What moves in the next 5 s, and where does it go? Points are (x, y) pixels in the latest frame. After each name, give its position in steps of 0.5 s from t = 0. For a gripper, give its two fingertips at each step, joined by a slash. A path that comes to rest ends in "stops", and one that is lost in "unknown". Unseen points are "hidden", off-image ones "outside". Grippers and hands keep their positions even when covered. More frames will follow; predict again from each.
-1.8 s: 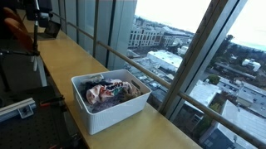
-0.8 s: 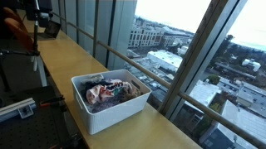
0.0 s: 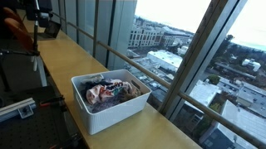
pale pink printed shirt: (109, 91) (109, 91) (109, 91) (109, 91) (109, 91) (109, 91) (109, 91) (109, 89) (110, 71) (110, 51) (107, 22)
dark navy garment: (94, 88) (94, 88) (94, 88) (94, 88) (94, 88) (94, 88) (94, 88) (94, 89) (97, 82) (98, 74) (96, 57)
purple patterned garment: (108, 103) (108, 103) (108, 103) (108, 103) (108, 103) (108, 103) (108, 103) (108, 103) (109, 99) (110, 95) (109, 94)
off-white cloth: (90, 86) (90, 86) (90, 86) (90, 86) (90, 86) (90, 86) (89, 87) (88, 91) stops
gripper: (44, 27)/(33, 21) (58, 26)/(45, 20) (84, 25)/(70, 21) (97, 37)/(84, 33) (104, 56)/(92, 52) (111, 79)/(99, 72) (113, 96)/(103, 89) (110, 99)/(104, 94) (106, 79)/(105, 78) (111, 42)/(109, 40) outside

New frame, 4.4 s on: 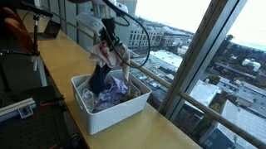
pale pink printed shirt: (110, 57) (107, 28) (105, 3) hidden hidden hidden (99, 1) (103, 3) (96, 9) (79, 23) (74, 40)
dark navy garment: (99, 77) (96, 60) (93, 45) (86, 43) (81, 42) (60, 35) (78, 35) (100, 40) (81, 46) (78, 56) (74, 66)
gripper: (111, 51)/(109, 49) (106, 2)/(103, 1) outside outside outside outside outside outside outside (75, 19)/(73, 18) (73, 36)/(71, 35)

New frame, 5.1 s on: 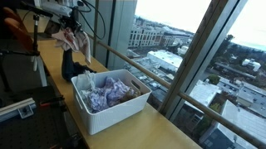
pale pink printed shirt: (74, 42) (80, 50) (86, 57) (86, 68) stops
dark navy garment: (74, 67) (75, 70) (77, 73) stops
gripper: (75, 37)/(72, 37) (85, 43)/(83, 42) (89, 49)/(84, 48) (95, 46)/(85, 44) (108, 45)/(96, 43) (113, 56)/(101, 53) (121, 71)/(108, 67) (119, 84)/(107, 79) (119, 92)/(107, 86) (117, 103)/(106, 97) (113, 110)/(103, 104)

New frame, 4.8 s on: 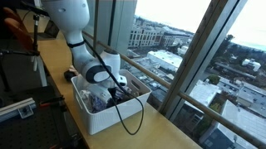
purple patterned garment: (108, 100) (108, 98) (109, 96) (108, 89) (104, 63) (99, 36) (96, 28) (93, 35) (90, 42) (88, 56) (88, 66)
brown fabric item: (130, 97) hidden hidden hidden hidden (123, 101) stops
gripper: (114, 109)/(104, 102) (112, 108)/(105, 104) (110, 100)/(109, 99) (111, 86)/(110, 85) (114, 50)/(112, 50) (105, 10)/(103, 11) (89, 8)/(88, 8) (85, 16)/(83, 16) (87, 25)/(86, 25) (90, 38)/(87, 38) (96, 41)/(87, 41)

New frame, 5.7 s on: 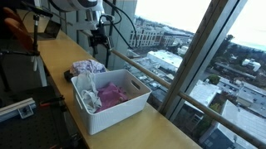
bright pink and white garment: (111, 97) (111, 97) (111, 97) (111, 97) (111, 97) (111, 100) (111, 99) (111, 93) (109, 83) (99, 67) (90, 50)
brown fabric item: (123, 101) (123, 101) (123, 101) (123, 101) (123, 101) hidden (125, 100) (125, 98) (125, 97) (121, 100) (117, 102)
gripper: (109, 55)/(97, 54) (120, 63)/(108, 61) (123, 71)/(111, 67) (121, 85)/(110, 80) (122, 99)/(111, 93) (119, 108)/(110, 102) (117, 107)/(112, 104) (116, 98)/(114, 97) (117, 69)/(116, 69) (110, 32)/(108, 31) (90, 16)/(88, 16)

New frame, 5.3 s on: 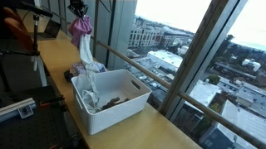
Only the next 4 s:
bright pink and white garment: (83, 39) (88, 46) (93, 64) stops
gripper: (84, 21)/(83, 21) (92, 33)/(91, 33) (96, 41)/(90, 41) (108, 49)/(97, 47) (114, 69)/(103, 66) (107, 88)/(96, 82) (92, 98)/(83, 91) (91, 103)/(82, 95) (90, 112)/(83, 105)

